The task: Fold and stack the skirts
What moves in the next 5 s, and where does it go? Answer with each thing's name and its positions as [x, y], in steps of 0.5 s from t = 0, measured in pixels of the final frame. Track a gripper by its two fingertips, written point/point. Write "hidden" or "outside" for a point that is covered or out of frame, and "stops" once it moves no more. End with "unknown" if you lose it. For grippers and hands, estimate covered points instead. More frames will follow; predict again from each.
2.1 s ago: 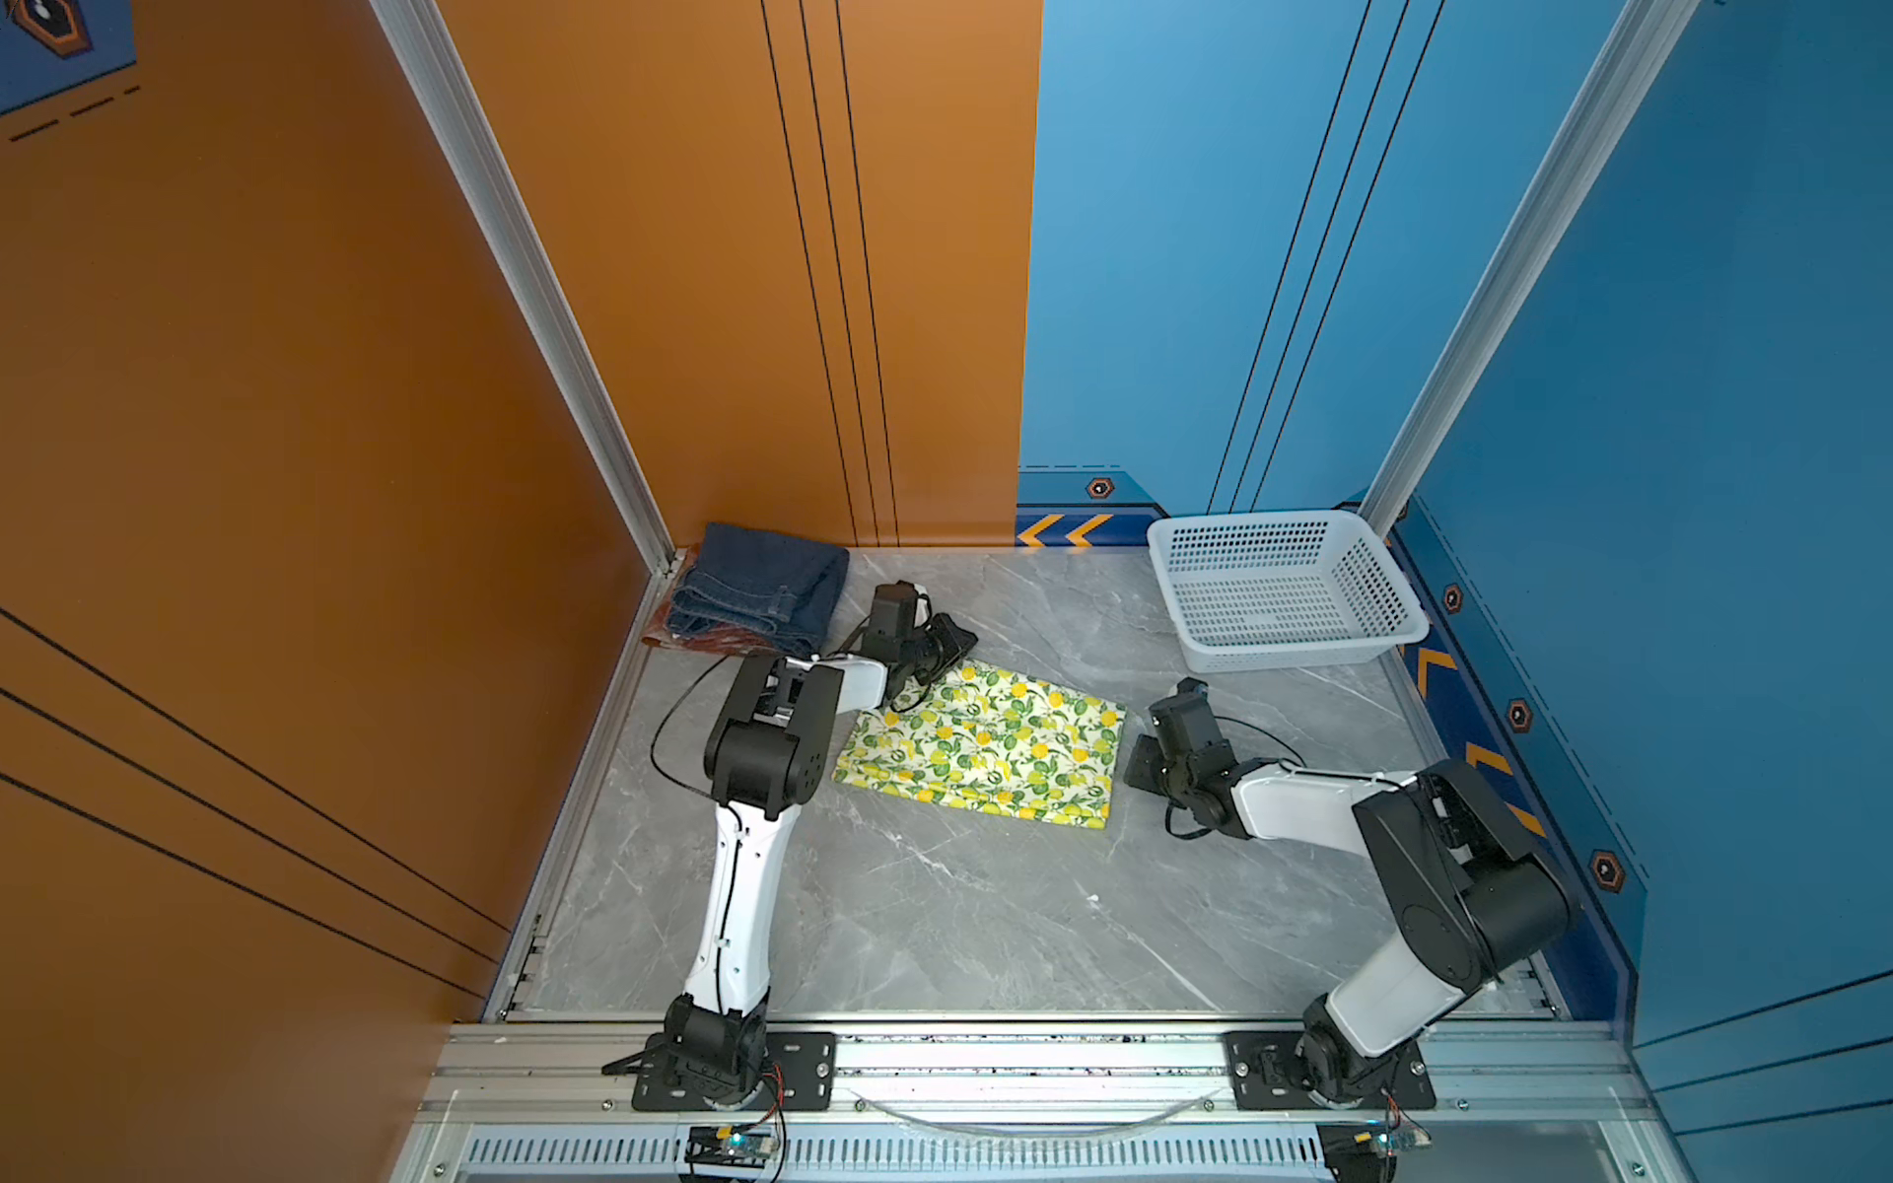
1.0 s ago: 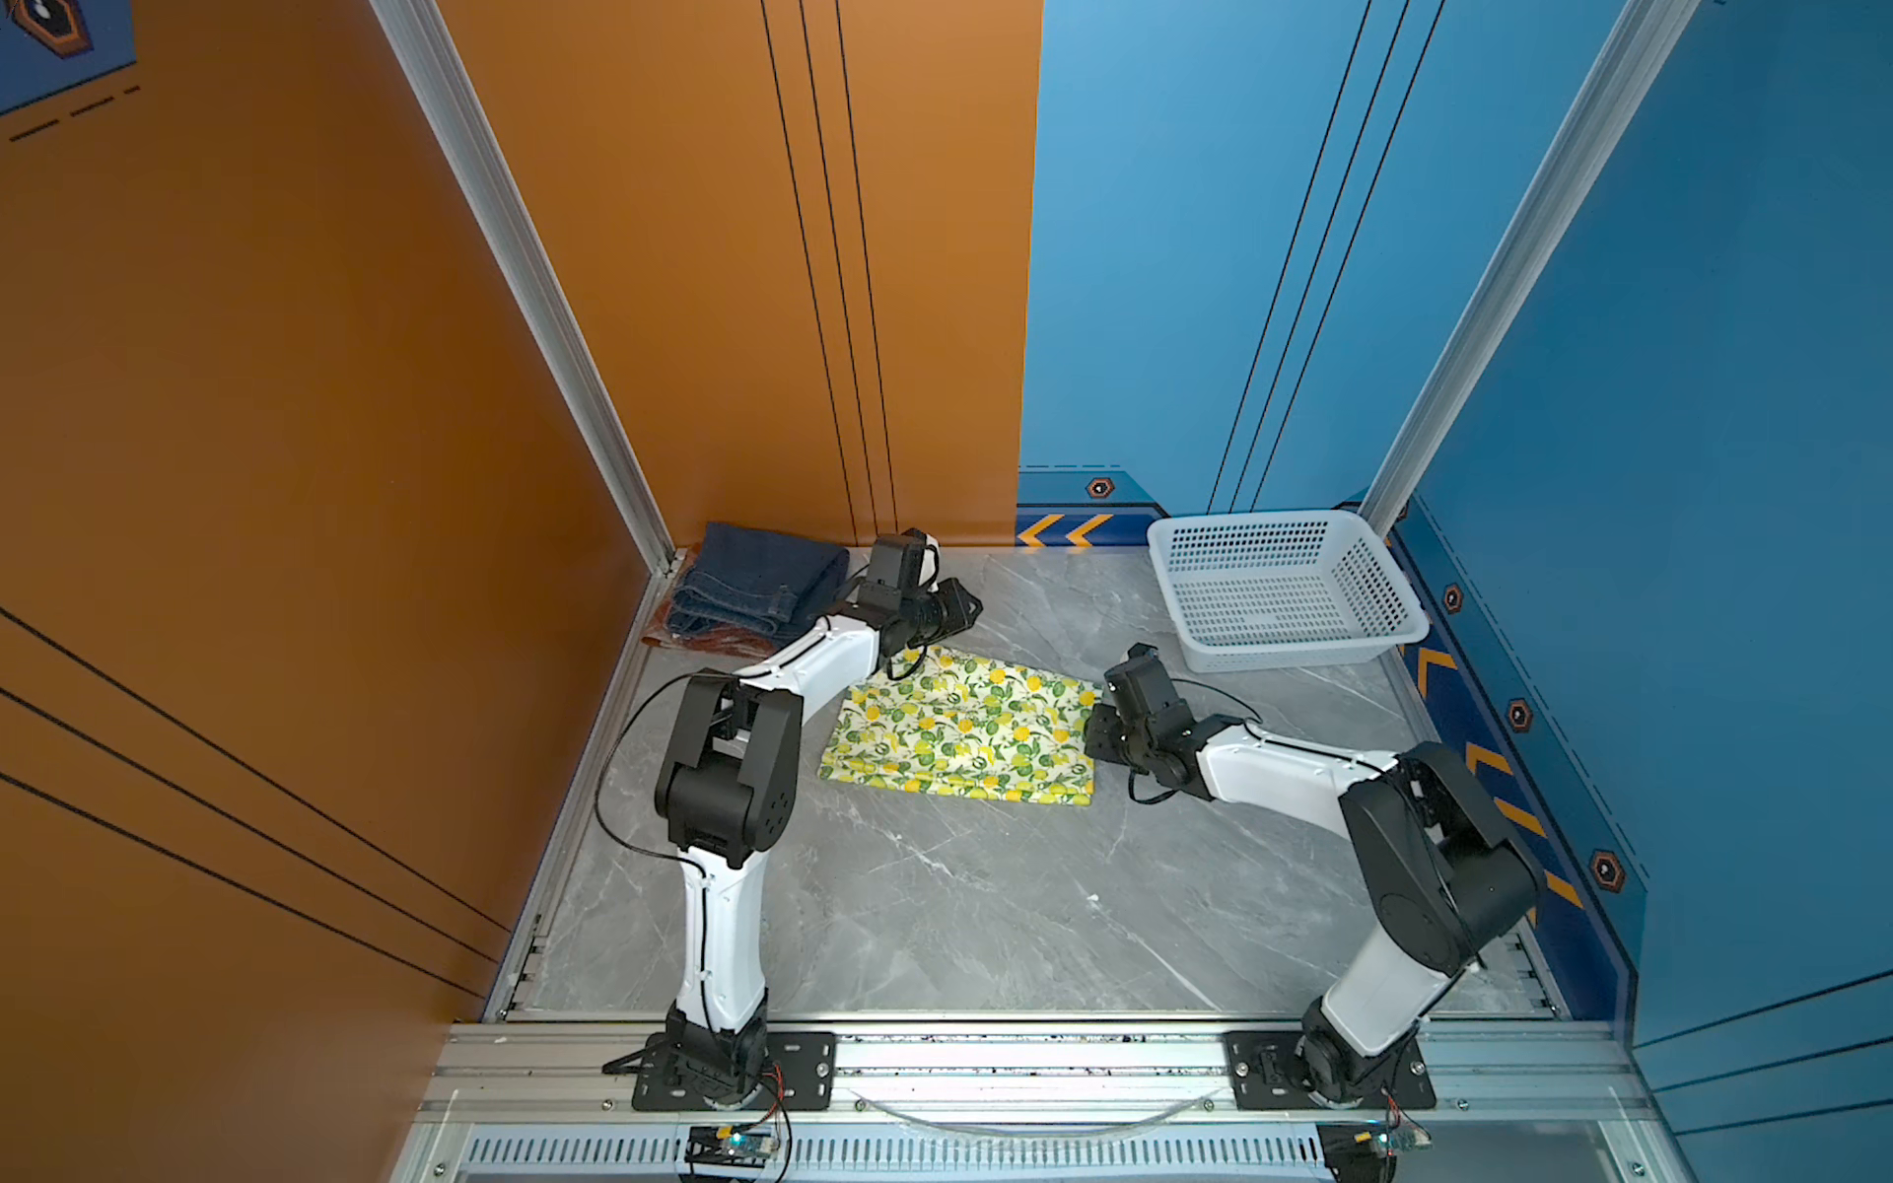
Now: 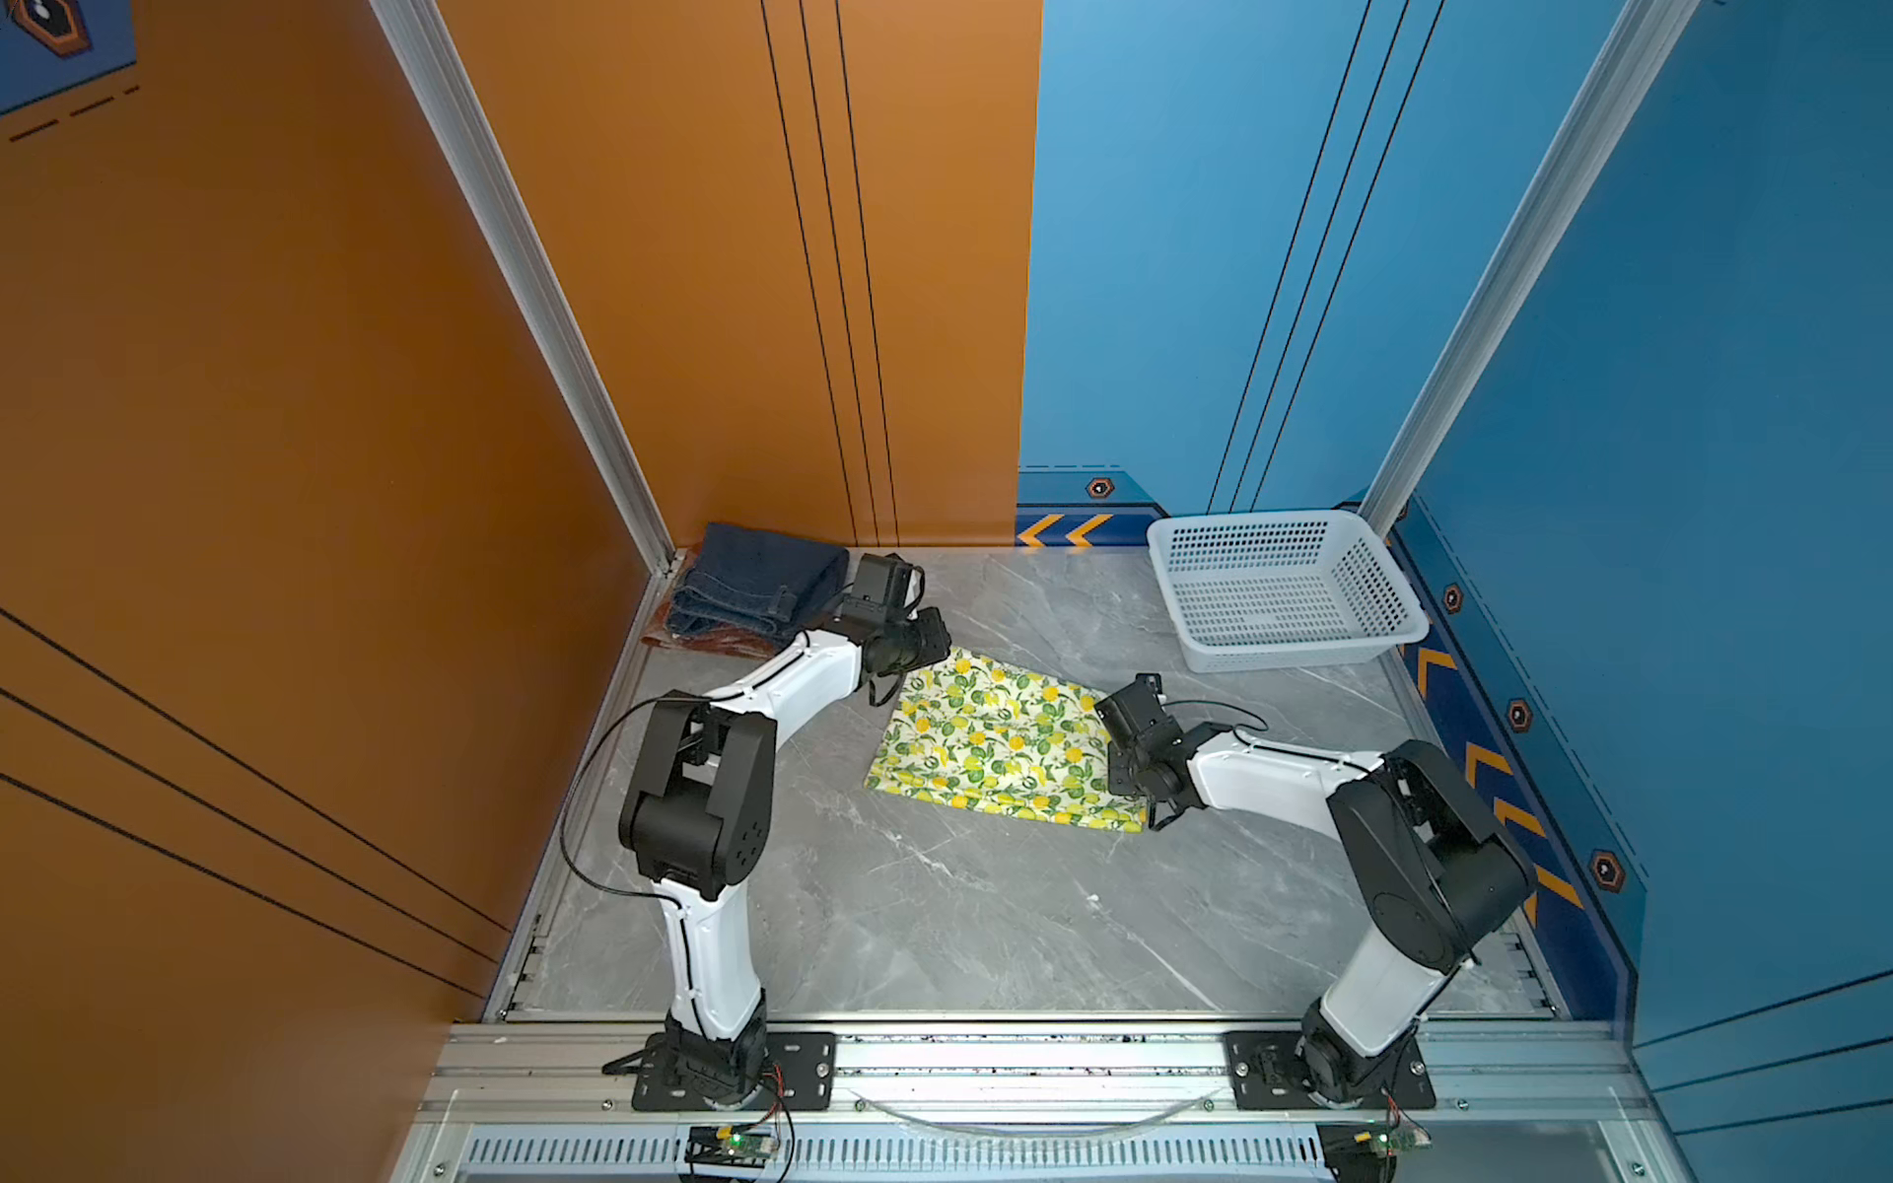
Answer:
lemon-print skirt: [1009, 742] [1016, 748] [1021, 748] [1021, 749] [1023, 751] [1025, 747] [1035, 746] [1038, 752] [1041, 764] [1066, 774] [1082, 778]
robot's left gripper: [932, 643]/[948, 637] [911, 702]/[929, 697] [907, 707]/[927, 704] [895, 704]/[932, 700] [909, 707]/[929, 706] [909, 707]/[928, 705] [921, 711]/[937, 709] [963, 726]/[978, 724] [965, 736]/[980, 734] [989, 767]/[1003, 766] [1005, 788]/[1020, 787]
robot's right gripper: [1135, 768]/[1145, 768] [1140, 798]/[1175, 801] [1142, 806]/[1175, 818] [1141, 800]/[1174, 813] [1130, 785]/[1158, 800] [1132, 784]/[1133, 785] [1154, 754]/[1156, 755] [1102, 731]/[1104, 731] [1002, 707]/[1039, 716] [1048, 719]/[1089, 727] [1043, 770]/[1086, 773]

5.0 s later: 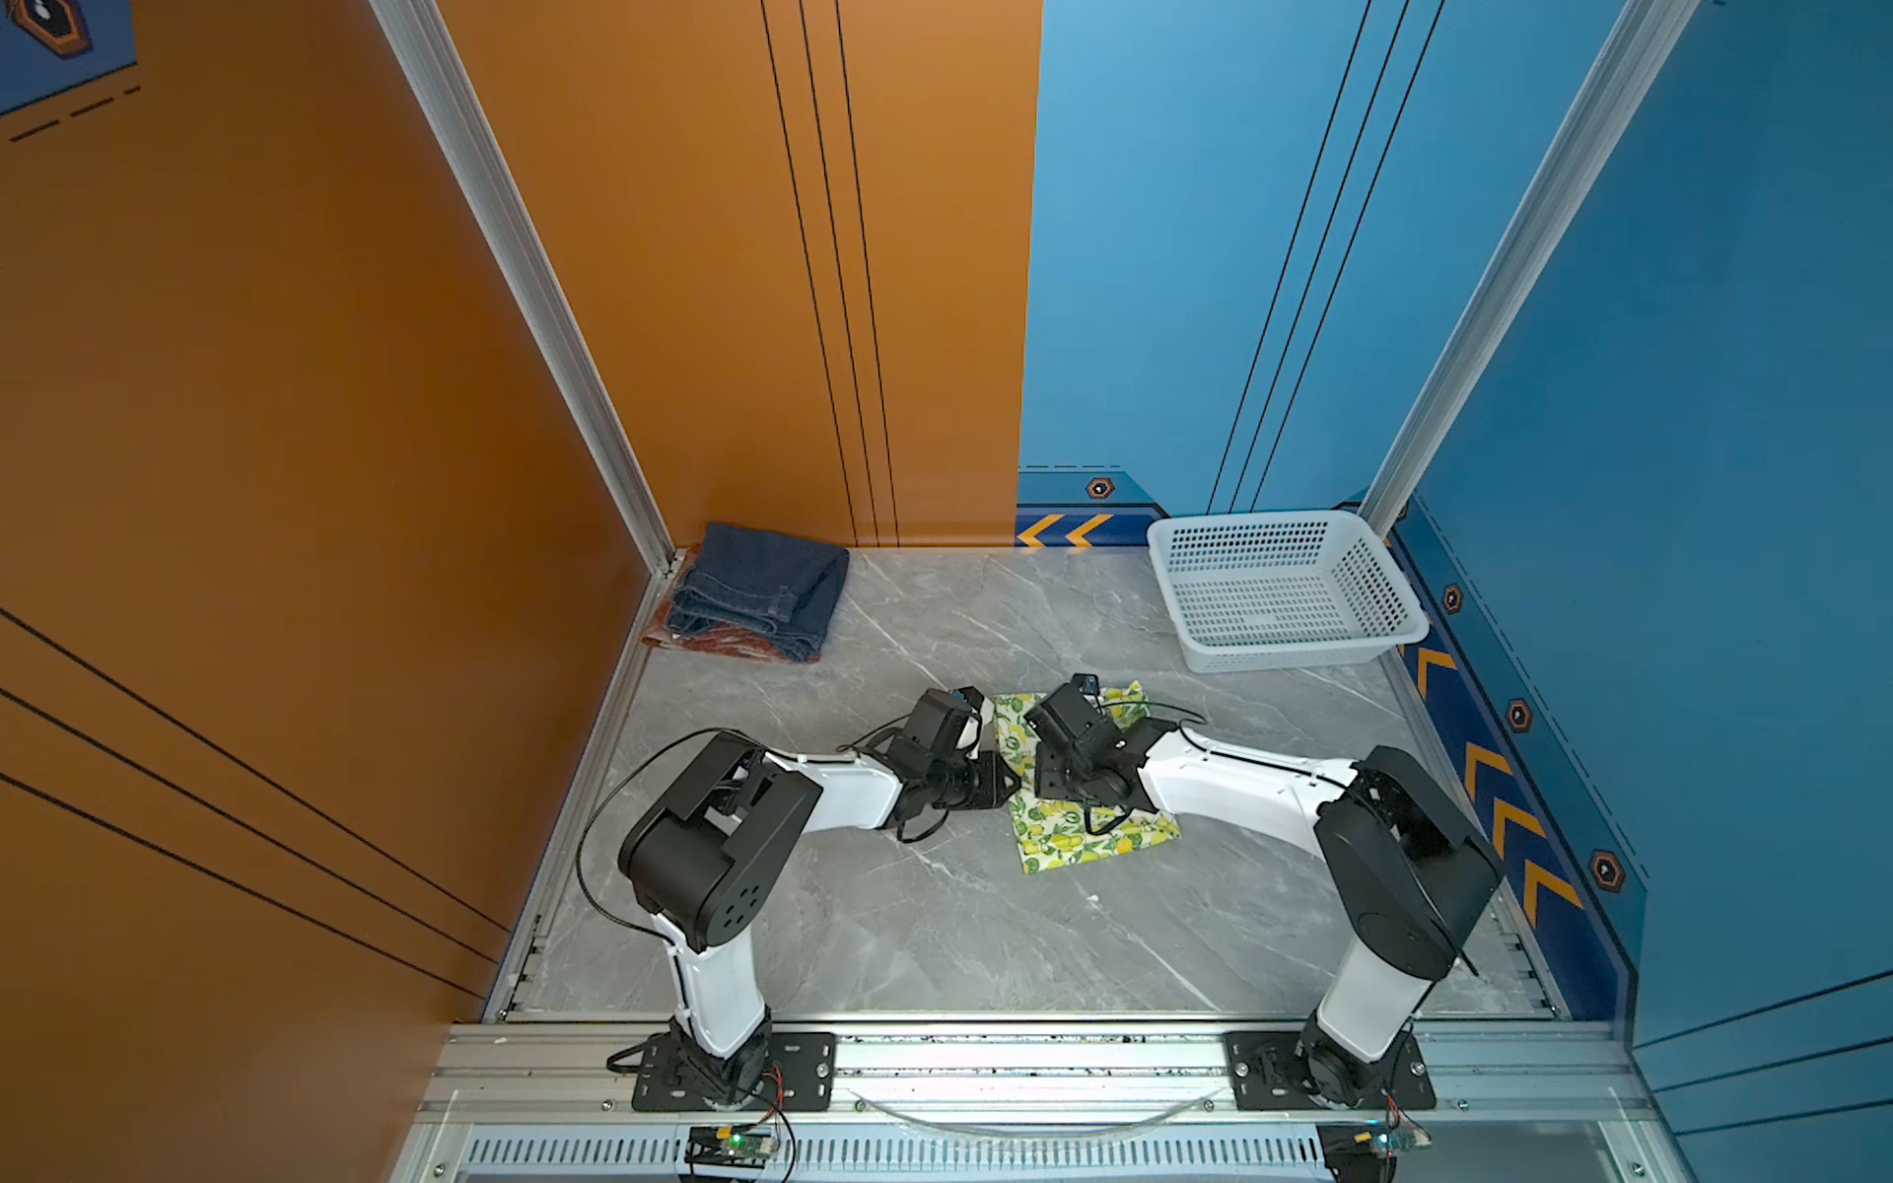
robot's right gripper: [1044, 770]/[1087, 773] [1044, 764]/[1078, 765] [1069, 763]/[1069, 763] [1082, 759]/[1083, 759] [1066, 782]/[1066, 782] [1038, 799]/[1054, 798] [1053, 766]/[1085, 768] [1025, 754]/[1062, 753] [1048, 743]/[1049, 743] [1037, 733]/[1038, 733] [1020, 728]/[1020, 728]

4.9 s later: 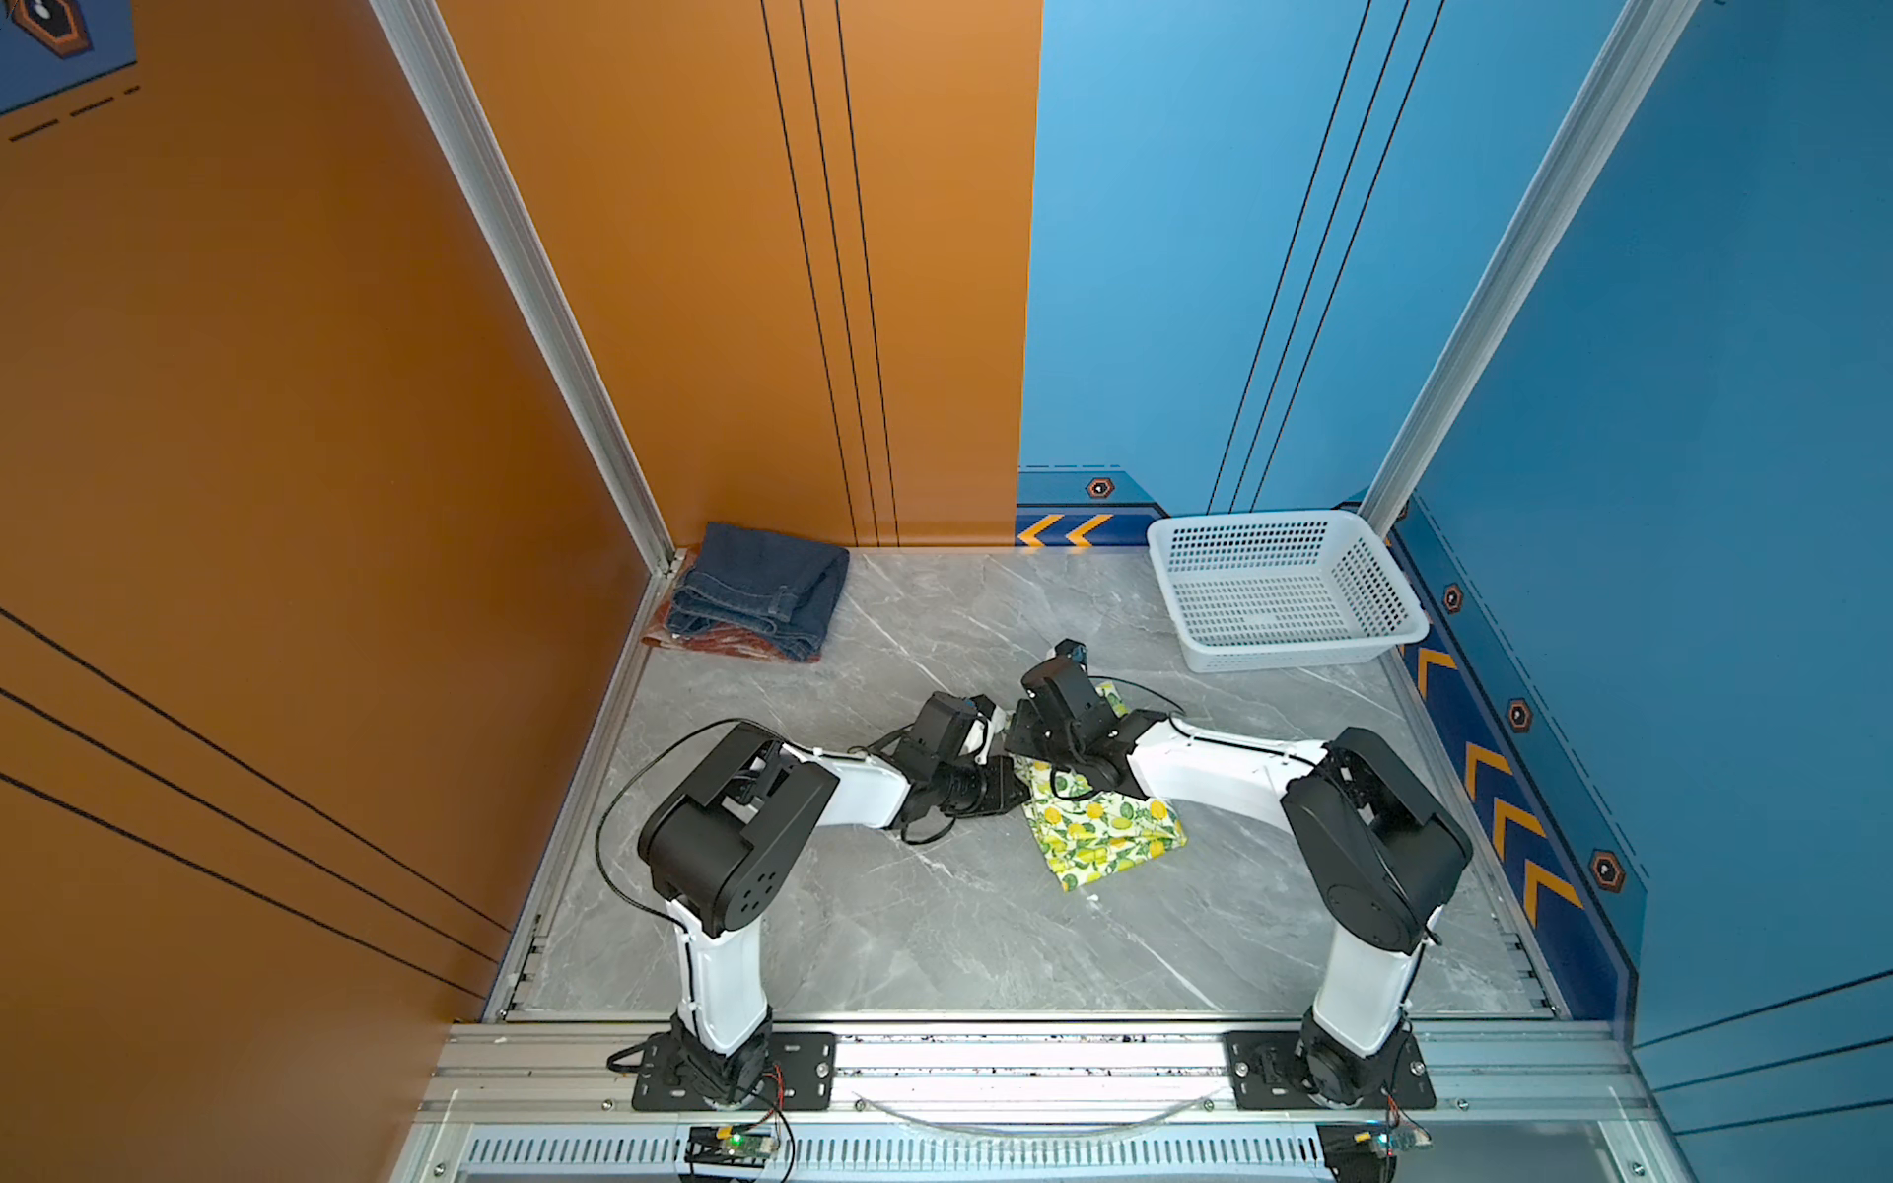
robot's left gripper: [1026, 799]/[1029, 798] [1025, 799]/[1029, 798] [1026, 799]/[1029, 798] [1026, 799]/[1029, 798] [1026, 799]/[1029, 798] [1026, 799]/[1028, 798] [1024, 800]/[1027, 800] [985, 806]/[1003, 802] [1021, 815]/[1044, 815] [1054, 819]/[1073, 823] [1036, 807]/[1037, 807]
robot's right gripper: [1019, 724]/[1020, 724] [1029, 729]/[1059, 738] [1034, 773]/[1066, 772] [1034, 810]/[1063, 806] [1052, 818]/[1053, 818] [1053, 824]/[1054, 823] [1028, 841]/[1043, 840] [1039, 773]/[1062, 776] [1141, 740]/[1169, 753] [1166, 742]/[1196, 756] [1133, 755]/[1156, 760]

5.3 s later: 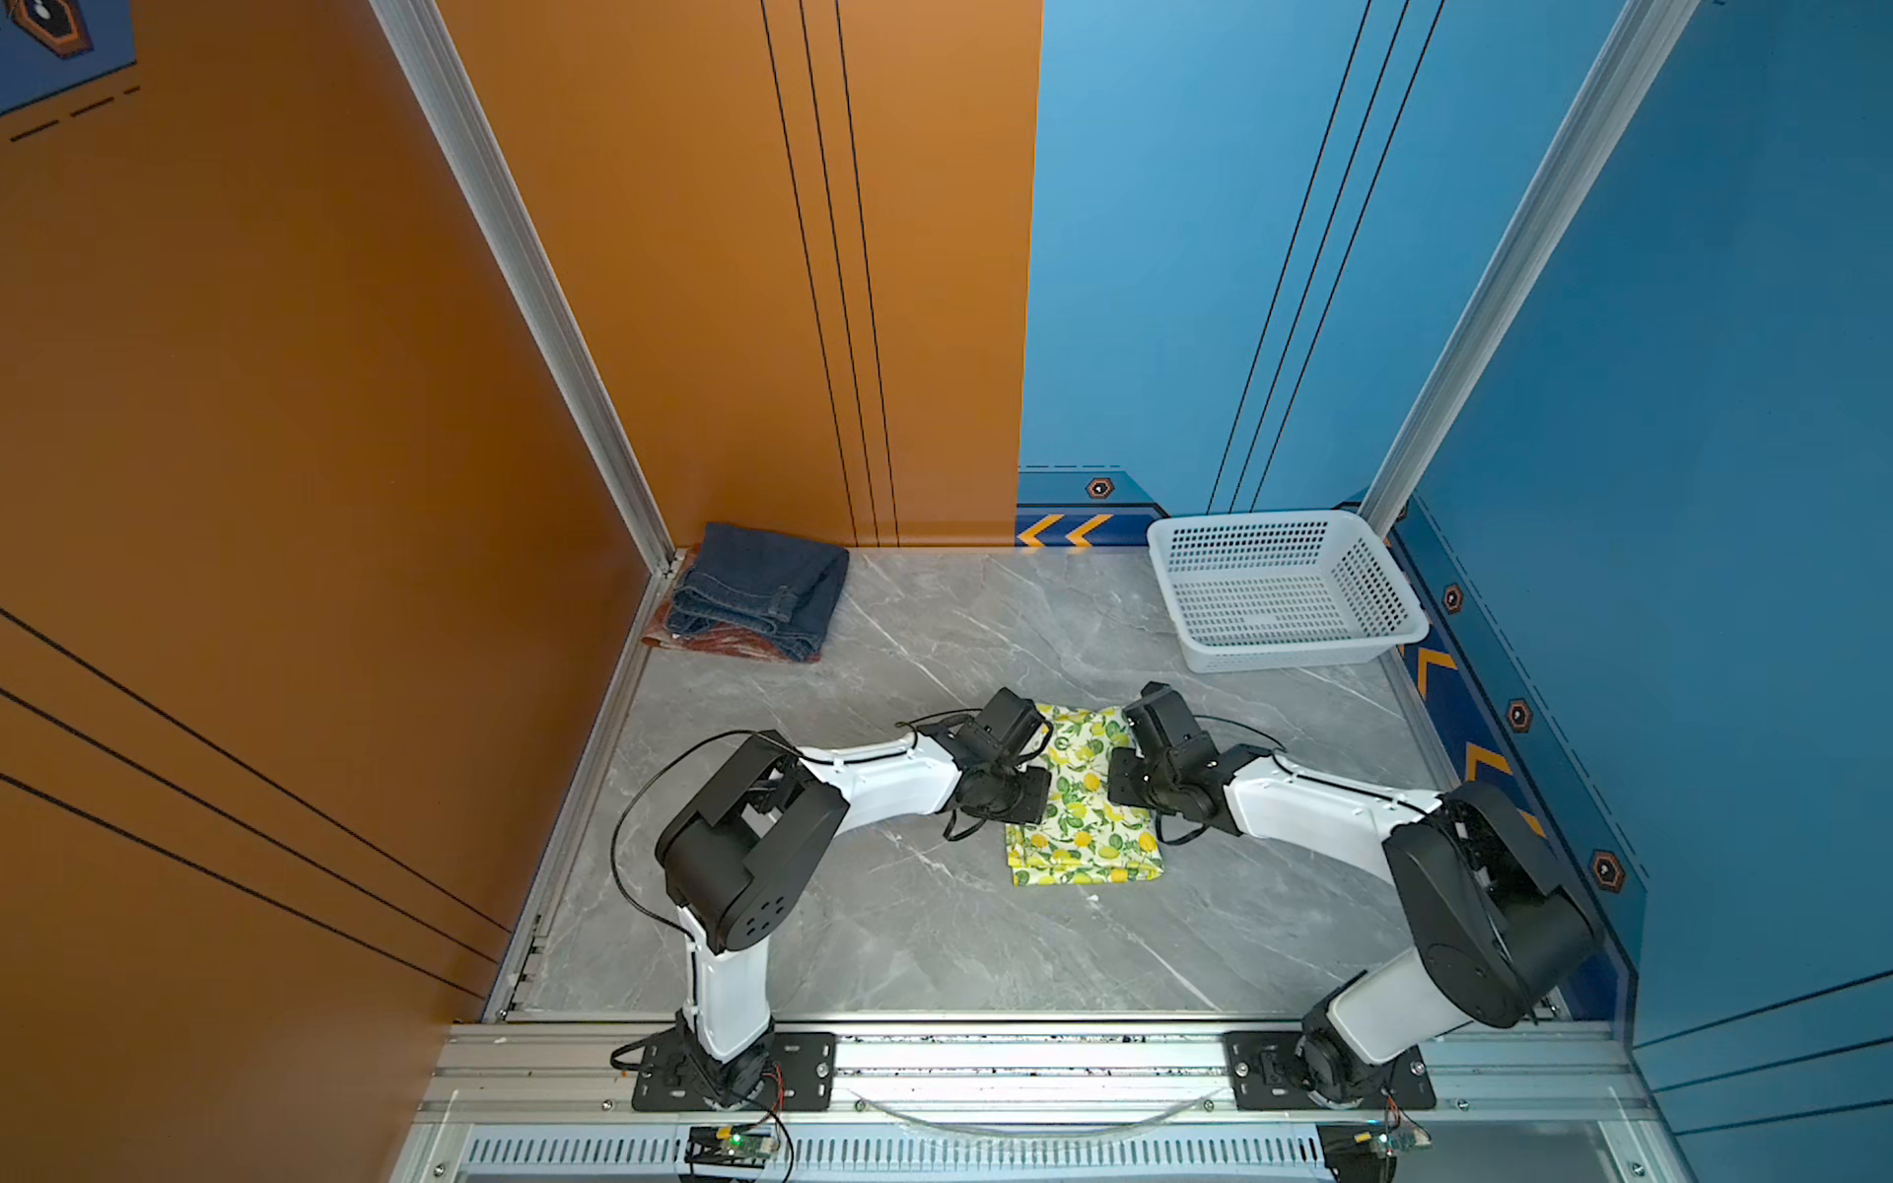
robot's left gripper: [1032, 805]/[1033, 805] [1013, 792]/[1034, 794] [1019, 794]/[1032, 795] [1023, 792]/[1024, 792] [1022, 792]/[1023, 792] [1021, 792]/[1022, 792] [1021, 792]/[1022, 792] [1017, 796]/[1018, 797] [1016, 798]/[1017, 798] [1010, 799]/[1016, 799] [960, 776]/[1004, 769]
robot's right gripper: [1111, 776]/[1128, 778] [1090, 777]/[1105, 779] [1091, 776]/[1107, 778] [1080, 716]/[1100, 721] [1072, 721]/[1090, 725] [1099, 713]/[1121, 718] [1115, 827]/[1133, 829] [1115, 751]/[1135, 755] [1062, 717]/[1078, 720] [1082, 680]/[1112, 685] [1099, 754]/[1134, 758]

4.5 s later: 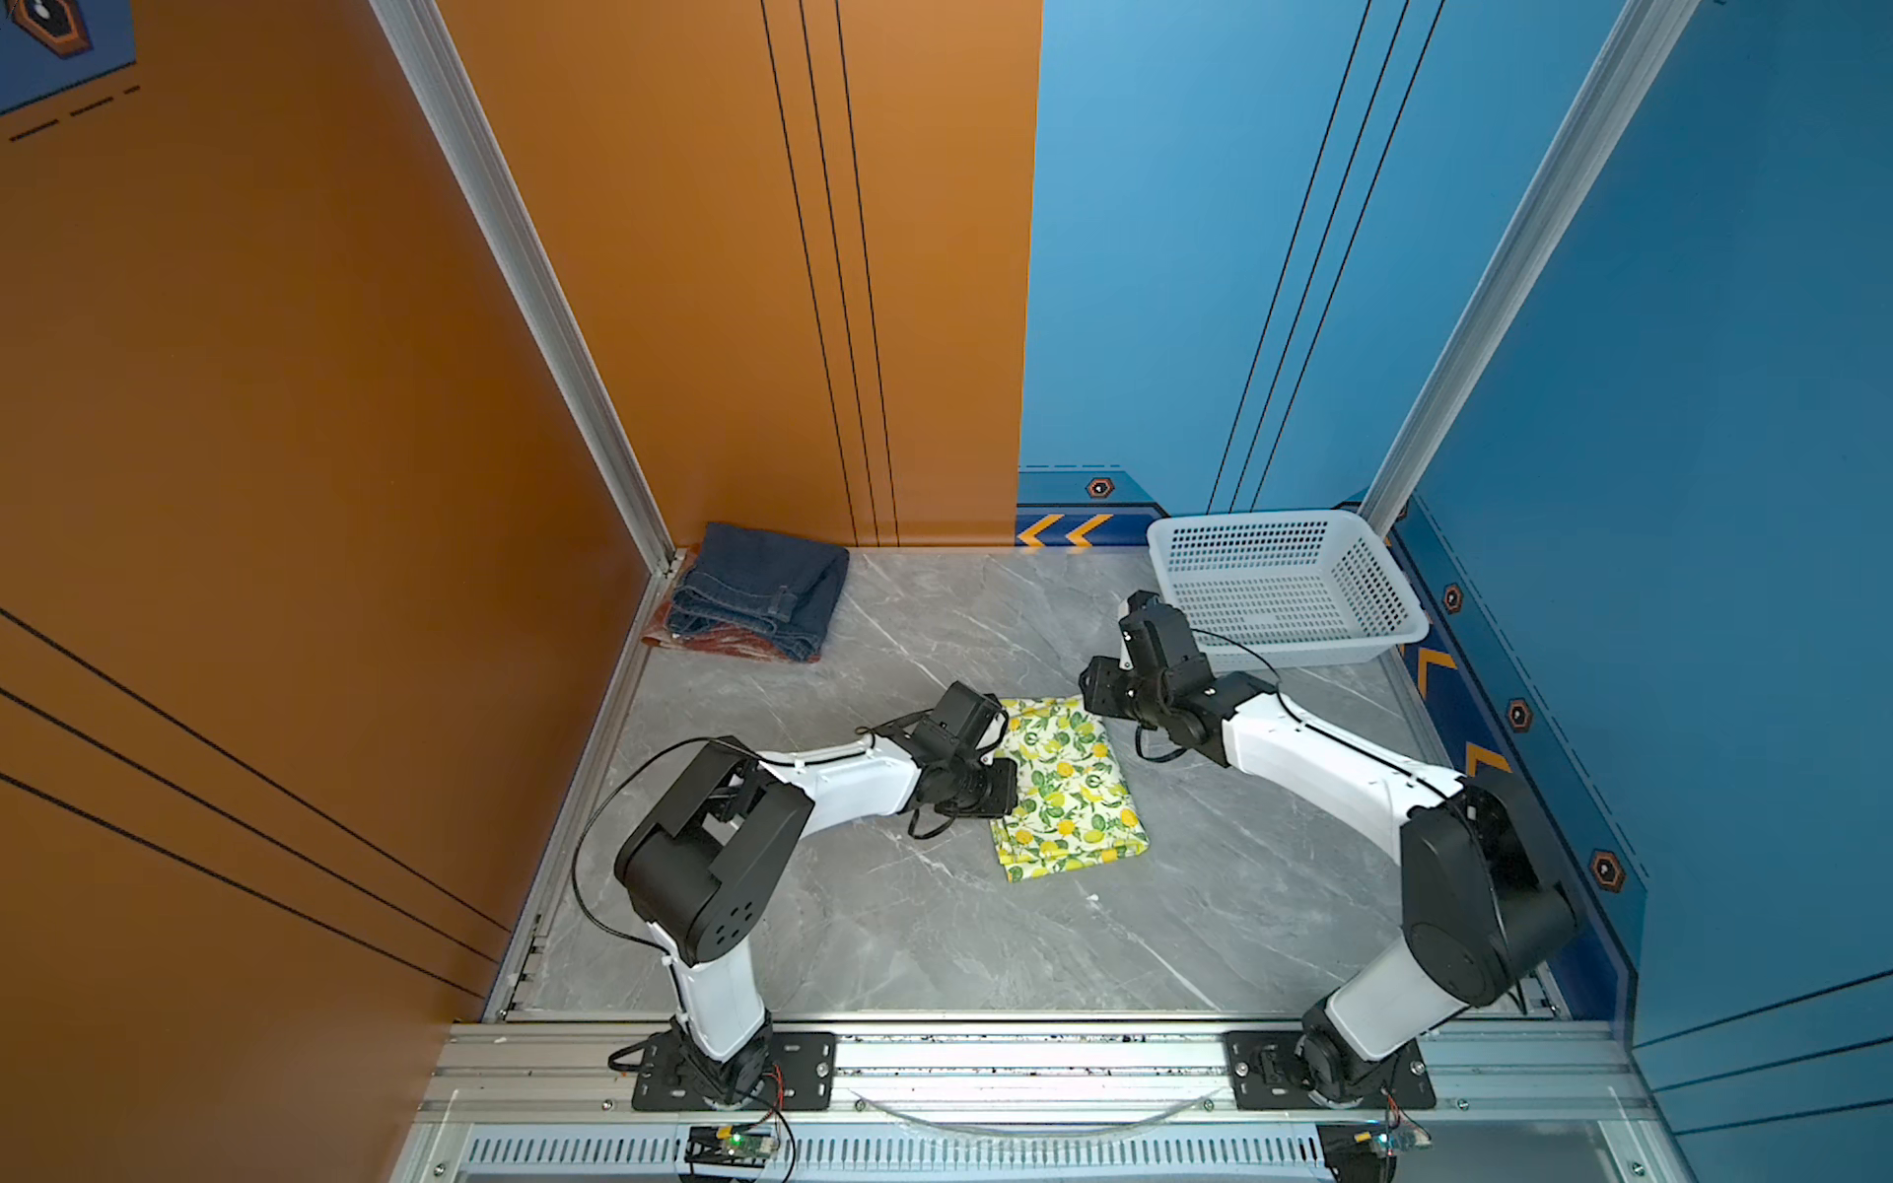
lemon-print skirt: [1065, 790] [1059, 787] [1063, 783] [1067, 779] [1054, 764] [1032, 744] [1015, 744] [996, 767] stops
robot's left gripper: [1010, 799]/[1016, 799] [960, 776]/[1004, 769] [971, 796]/[1012, 787] [1000, 781]/[1030, 775] [1018, 769]/[1020, 768] [994, 714]/[996, 713] [976, 705]/[979, 703] [921, 778]/[940, 767] [910, 772]/[948, 754] [923, 770]/[969, 753] [959, 762]/[975, 754]
robot's right gripper: [1082, 680]/[1112, 685] [1099, 754]/[1134, 758] [1092, 772]/[1123, 777] [1085, 766]/[1112, 773] [1075, 762]/[1100, 771] [1097, 749]/[1128, 760] [1114, 746]/[1147, 755] [1067, 725]/[1104, 729] [1026, 746]/[1061, 748] [1019, 751]/[1046, 754] [1017, 748]/[1038, 754]

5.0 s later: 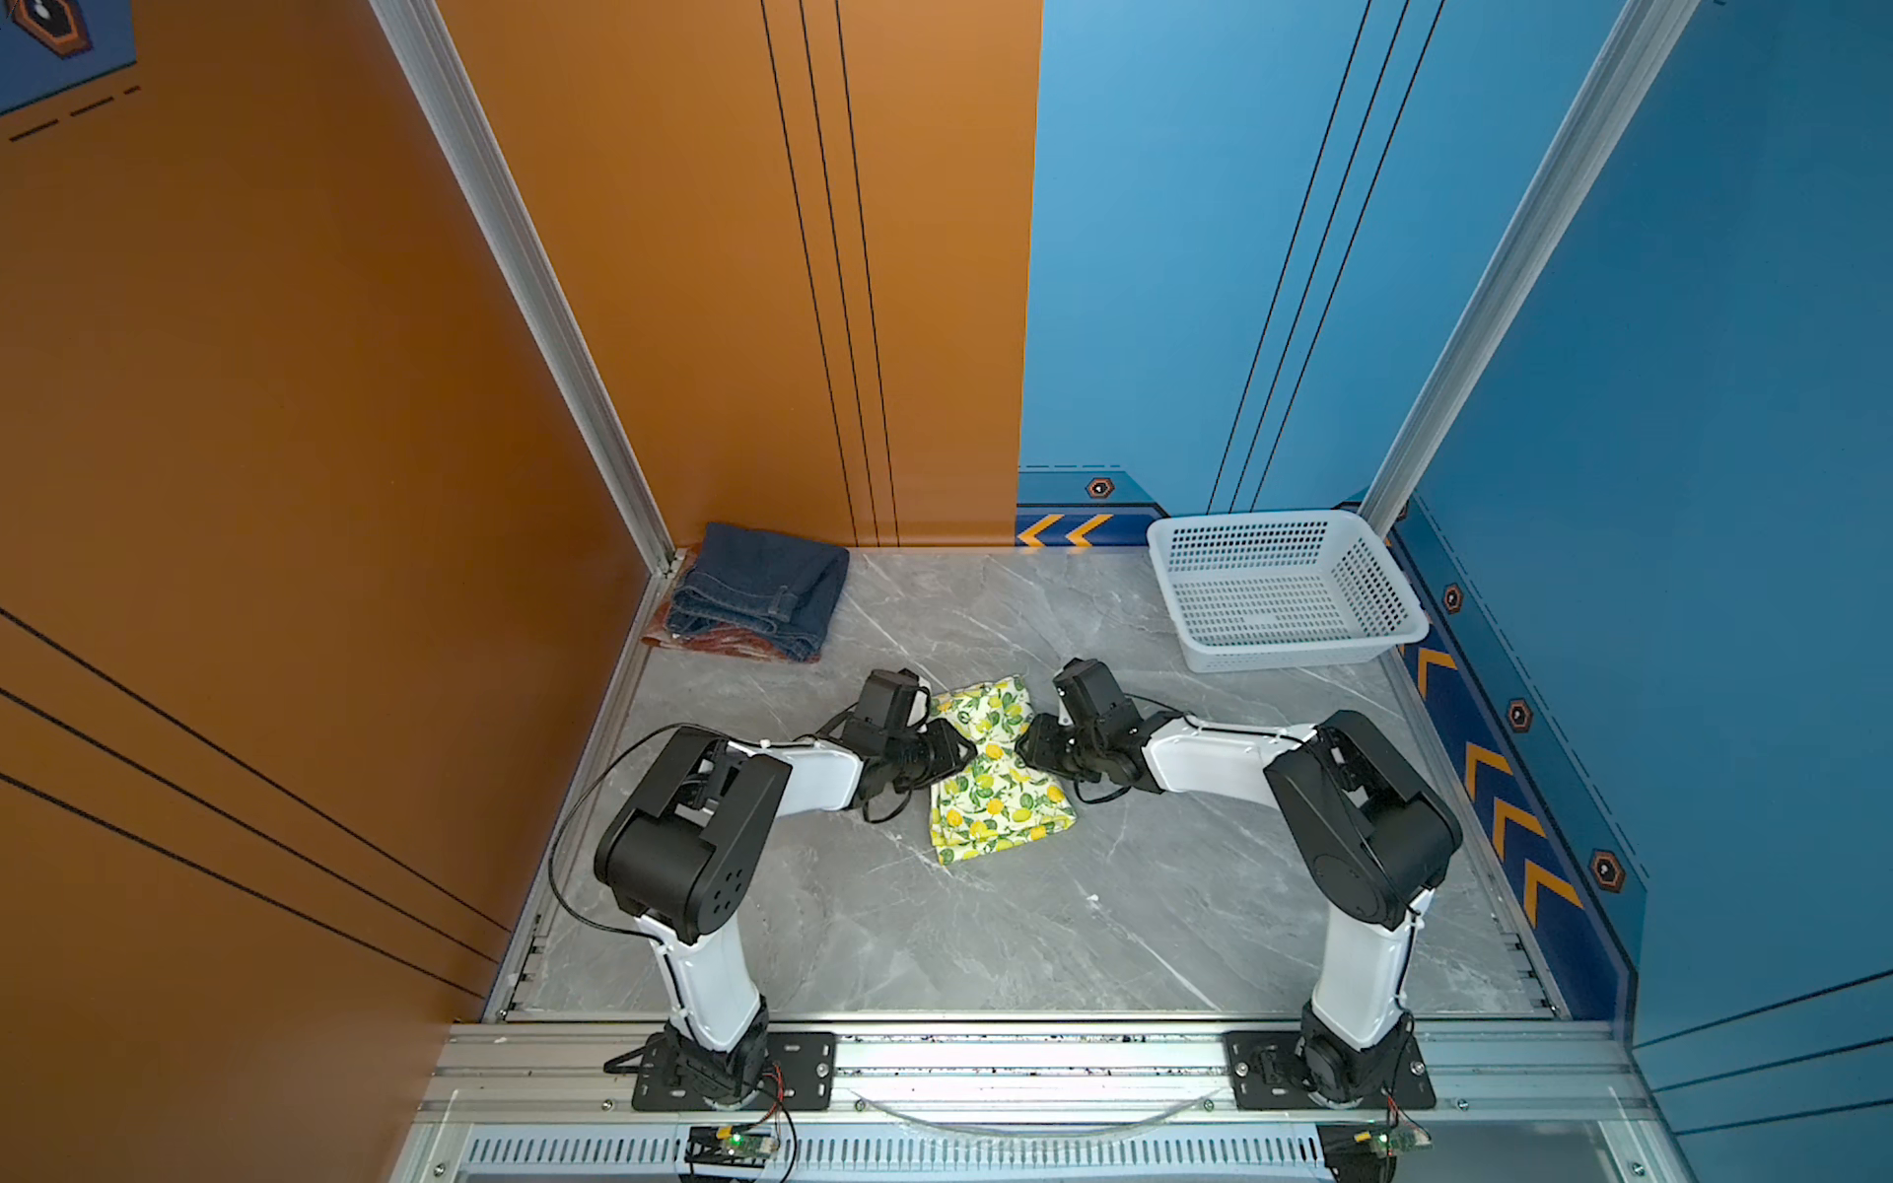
lemon-print skirt: [997, 775] [969, 724] [920, 671] [857, 616] [794, 560] [765, 561] [756, 580] stops
robot's left gripper: [959, 762]/[975, 754] [951, 725]/[956, 722] [907, 600]/[911, 596] [821, 515]/[824, 510] [737, 510]/[739, 505] [733, 532]/[735, 527] [694, 608]/[720, 563] [683, 649]/[719, 597] [689, 602]/[741, 559] [735, 665]/[805, 648] [720, 728]/[792, 715]
robot's right gripper: [1017, 748]/[1038, 754] [1036, 722]/[1070, 732] [1058, 703]/[1101, 706] [1026, 717]/[1074, 705] [984, 699]/[1035, 673] [971, 703]/[1021, 673] [994, 698]/[1048, 670] [1030, 686]/[1089, 659] [1152, 657]/[1228, 647] [1238, 698]/[1316, 707] [1241, 709]/[1315, 722]

